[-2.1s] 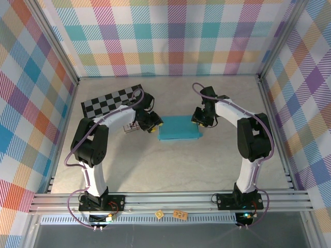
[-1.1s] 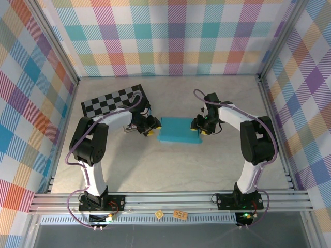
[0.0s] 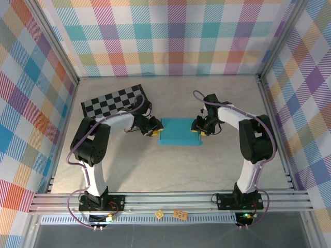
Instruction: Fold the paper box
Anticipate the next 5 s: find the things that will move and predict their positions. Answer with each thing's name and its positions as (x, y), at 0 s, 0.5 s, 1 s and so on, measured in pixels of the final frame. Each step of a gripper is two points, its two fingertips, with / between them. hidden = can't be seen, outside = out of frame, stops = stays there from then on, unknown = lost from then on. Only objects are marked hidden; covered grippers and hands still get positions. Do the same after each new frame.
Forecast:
turquoise paper box: (180, 132) (180, 132) (181, 132) (181, 132) (181, 131) (180, 129) (179, 128) (182, 128) (186, 128) (188, 130) (190, 131)
robot's left gripper: (159, 133)/(162, 130) (158, 135)/(163, 131) (159, 136)/(163, 133) (160, 137)/(163, 135) (161, 136)/(162, 135) (159, 135)/(160, 135) (158, 135)/(160, 134) (156, 119)/(161, 116) (164, 130)/(169, 138) (166, 132)/(170, 141) (170, 130)/(174, 140)
robot's right gripper: (193, 131)/(199, 133) (193, 131)/(200, 134) (196, 130)/(204, 134) (195, 131)/(203, 135) (194, 128)/(201, 134) (191, 126)/(197, 133) (187, 126)/(191, 131) (191, 122)/(193, 128) (196, 124)/(198, 130) (198, 127)/(199, 132) (199, 129)/(201, 135)

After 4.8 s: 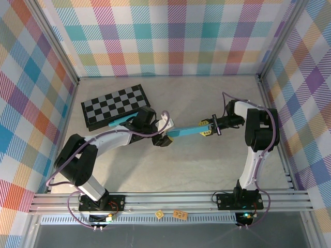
turquoise paper box: (189, 131) (191, 131) (193, 131) (187, 134) (185, 135) (183, 136) (183, 136) (182, 136) stops
robot's left gripper: (169, 130)/(172, 140) (172, 129)/(175, 137) (175, 130)/(177, 136) (170, 132)/(172, 137) (167, 134)/(169, 139) (166, 135)/(168, 140) (166, 135)/(168, 141) (166, 135)/(168, 141) (167, 134)/(169, 139) stops
robot's right gripper: (198, 128)/(200, 133) (199, 129)/(201, 135) (200, 125)/(204, 137) (206, 115)/(212, 129) (213, 115)/(218, 119) (208, 121)/(214, 119) (203, 125)/(208, 122) (203, 124)/(205, 123) (201, 123)/(205, 120) (200, 123)/(203, 121) (199, 121)/(200, 120)

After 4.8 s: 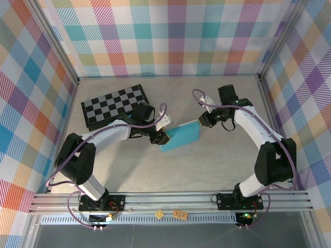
robot's left gripper: (167, 134)/(169, 139) (167, 132)/(170, 138) (167, 132)/(170, 138) (167, 132)/(170, 138) (167, 132)/(170, 137) (168, 133)/(170, 138) (165, 129)/(170, 135) (164, 125)/(170, 132) (163, 126)/(171, 134) (153, 119)/(161, 123) (146, 133)/(152, 135)
robot's right gripper: (199, 121)/(200, 120) (198, 122)/(200, 120) (198, 122)/(200, 121) (199, 122)/(199, 122) (199, 123)/(199, 123) (199, 123)/(199, 123) (199, 125)/(199, 125) (198, 126)/(199, 126) stops

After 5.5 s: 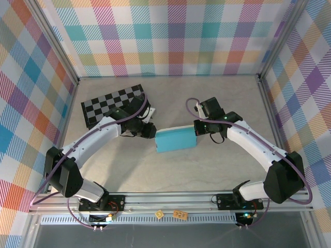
robot's left gripper: (150, 133)/(153, 134) (152, 133)/(154, 134) (155, 133)/(155, 133) (155, 134)/(155, 134) (156, 133)/(156, 133) (157, 133)/(157, 133) (156, 131)/(157, 131) (156, 129)/(156, 129) (156, 131)/(156, 131) (156, 134)/(156, 134) (157, 134)/(157, 134)
robot's right gripper: (197, 127)/(197, 127) (197, 127)/(197, 127) (197, 127)/(197, 127) (197, 127)/(197, 127) (197, 127)/(197, 127) (198, 127)/(198, 127) (197, 127)/(198, 127) (196, 123)/(196, 123) (196, 124)/(196, 124) (195, 129)/(200, 128) (194, 131)/(206, 133)

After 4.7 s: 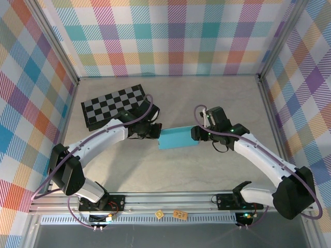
robot's left gripper: (157, 134)/(157, 134) (157, 134)/(158, 134) (159, 136)/(159, 136) (159, 136)/(159, 136) (157, 137)/(161, 138) (156, 136)/(162, 134) (149, 140)/(155, 131) (158, 139)/(160, 130) (160, 142)/(163, 135) stops
robot's right gripper: (193, 133)/(203, 132) (198, 123)/(209, 131) (200, 125)/(202, 139) (200, 125)/(201, 135) (200, 128)/(201, 134) stops

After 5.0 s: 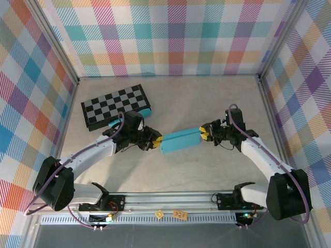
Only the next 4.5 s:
turquoise paper box: (180, 140) (181, 139) (181, 139) (182, 139) (182, 136) (180, 136) (180, 137) (179, 137) (179, 135) (193, 114)
robot's left gripper: (160, 142)/(162, 139) (161, 142)/(163, 139) (162, 141)/(162, 140) (162, 141)/(162, 141) (162, 140)/(163, 139) (162, 140)/(163, 139) (162, 140)/(164, 138) (151, 125)/(156, 121) (146, 122)/(151, 118) (149, 119)/(154, 116)
robot's right gripper: (200, 130)/(201, 133) (201, 130)/(201, 133) (201, 131)/(202, 132) (201, 130)/(202, 133) (201, 130)/(206, 141) (187, 121)/(193, 135) (179, 124)/(185, 136) (180, 129)/(184, 136) (182, 129)/(184, 134) (197, 111)/(197, 116)

